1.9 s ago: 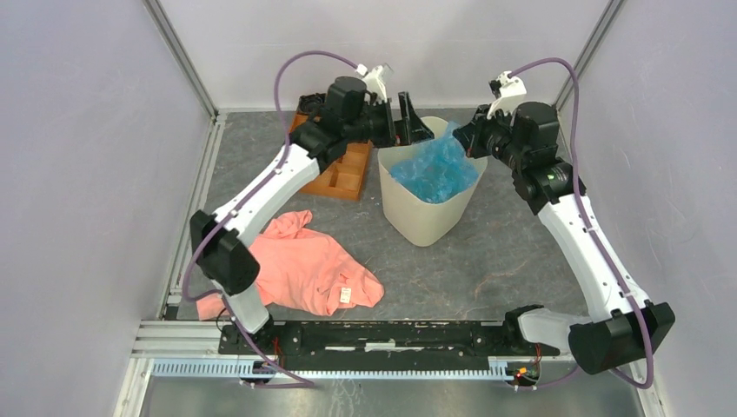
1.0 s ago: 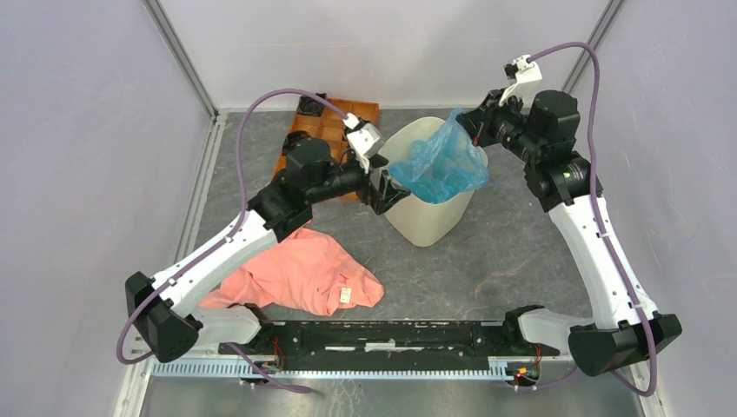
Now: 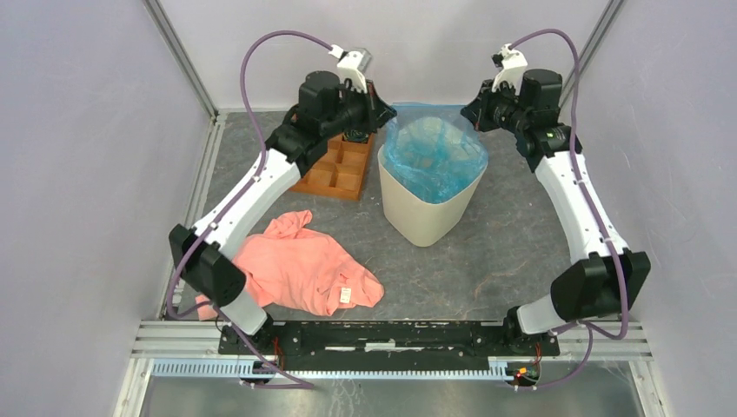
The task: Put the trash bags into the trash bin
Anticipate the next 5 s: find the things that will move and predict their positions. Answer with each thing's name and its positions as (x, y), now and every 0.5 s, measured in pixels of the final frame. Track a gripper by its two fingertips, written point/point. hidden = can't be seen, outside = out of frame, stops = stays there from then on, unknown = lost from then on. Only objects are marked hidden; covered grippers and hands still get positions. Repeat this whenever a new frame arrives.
robot's left gripper: (394, 112)/(394, 112) (387, 121)/(387, 121) (379, 159)/(379, 159) (377, 164)/(377, 164) (377, 170)/(377, 170) (376, 171)/(376, 171) (374, 177)/(374, 177) stops
robot's right gripper: (464, 110)/(464, 110) (456, 112)/(456, 112) (457, 121)/(477, 114) (482, 115)/(516, 105) (450, 142)/(469, 135) (486, 128)/(486, 128) (496, 144)/(515, 142) (445, 133)/(476, 114) (412, 165)/(422, 153) (419, 164)/(419, 164) (428, 151)/(443, 134)

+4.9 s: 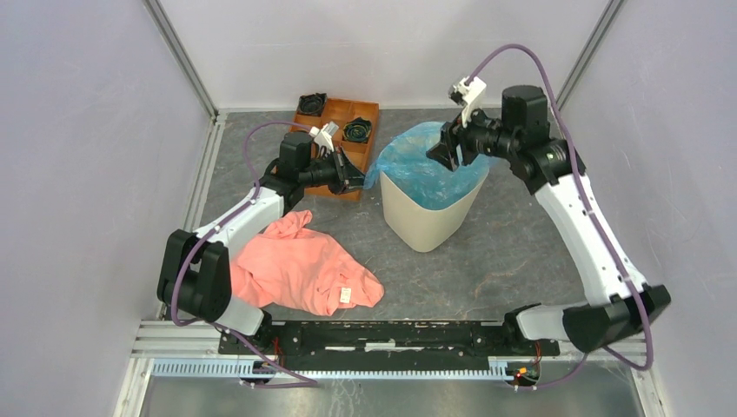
robot's right gripper: (428, 153)/(442, 137) (420, 178)/(427, 164) (434, 181)/(434, 181) (440, 223)/(440, 222) (458, 225)/(478, 210) (476, 165)/(511, 158) (501, 170)/(501, 170) (486, 193)/(511, 190) (500, 151)/(535, 142) (441, 136)/(461, 122) (436, 132)/(447, 123)

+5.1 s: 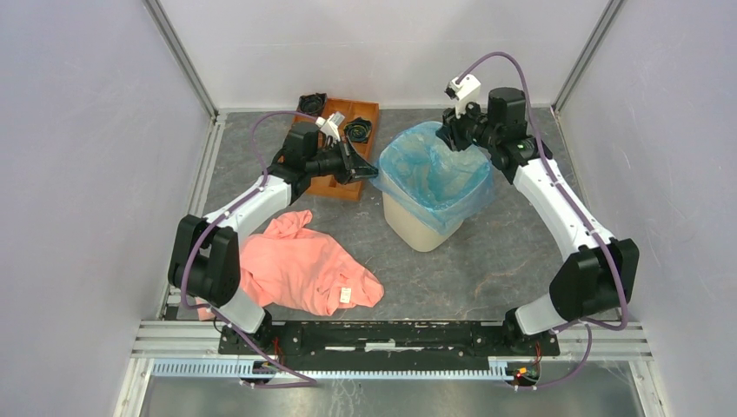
robot's left gripper: (380, 173)/(380, 173) (380, 174)/(380, 174) (380, 175)/(380, 175) (381, 171)/(381, 171) (381, 177)/(381, 177) (378, 184)/(378, 184) (376, 185)/(376, 185) (377, 186)/(377, 186) (378, 185)/(378, 185) (374, 190)/(374, 190) (369, 195)/(369, 195)
robot's right gripper: (437, 132)/(444, 127) (436, 126)/(446, 119) (443, 116)/(445, 115) (443, 112)/(443, 112) (450, 116)/(450, 116) (490, 127)/(524, 123) (499, 189)/(521, 194) (479, 199)/(495, 197) (462, 205)/(462, 205) (470, 219)/(471, 219) (506, 159)/(533, 159)

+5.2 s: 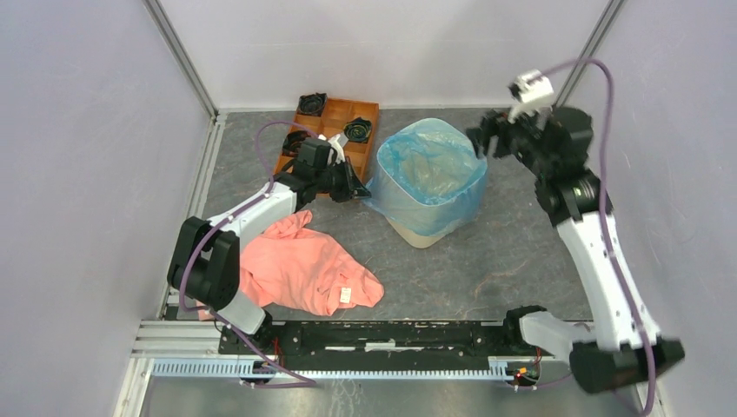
robot's left gripper: (369, 195)/(369, 195) (372, 196)/(372, 196) (373, 196)/(373, 196) (373, 196)/(373, 196) (375, 197)/(375, 197) (376, 194)/(376, 194) (377, 195)/(377, 195) (367, 193)/(373, 192) (336, 193)/(357, 190) (333, 200)/(358, 200) (326, 203)/(350, 204)
robot's right gripper: (467, 130)/(494, 120) (418, 141)/(423, 138) (425, 146)/(450, 131) (419, 191)/(425, 185) (415, 170)/(431, 159) (413, 189)/(421, 183) (416, 198)/(419, 197) (413, 202)/(421, 196) (410, 171)/(431, 158) (428, 204)/(454, 178) (423, 275)/(445, 259)

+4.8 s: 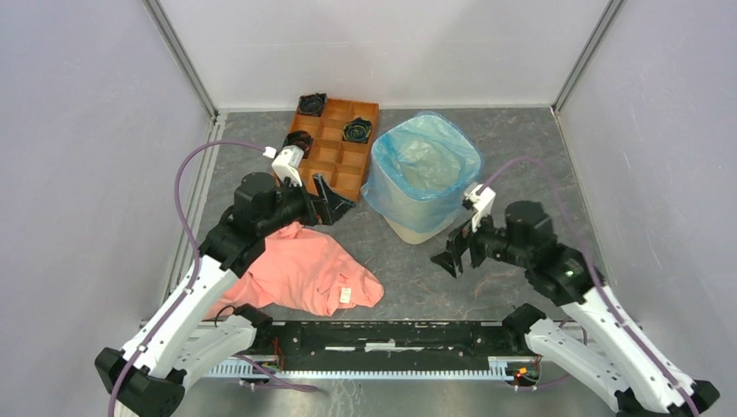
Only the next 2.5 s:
blue plastic trash bag: (423, 172) (423, 172) (424, 150) (429, 110) (431, 88) (431, 88)
cream trash bin: (424, 177) (424, 177) (424, 158) (428, 120) (430, 98) (430, 98)
robot's left gripper: (329, 201)/(353, 202) (324, 204)/(348, 204) (327, 206)/(351, 205) (328, 206)/(352, 205) (326, 205)/(350, 204) (311, 163)/(339, 168)
robot's right gripper: (430, 256)/(451, 233) (412, 266)/(436, 258) (407, 221)/(432, 228) (429, 173)/(450, 186) (434, 178)/(456, 186) (473, 187)/(509, 176)

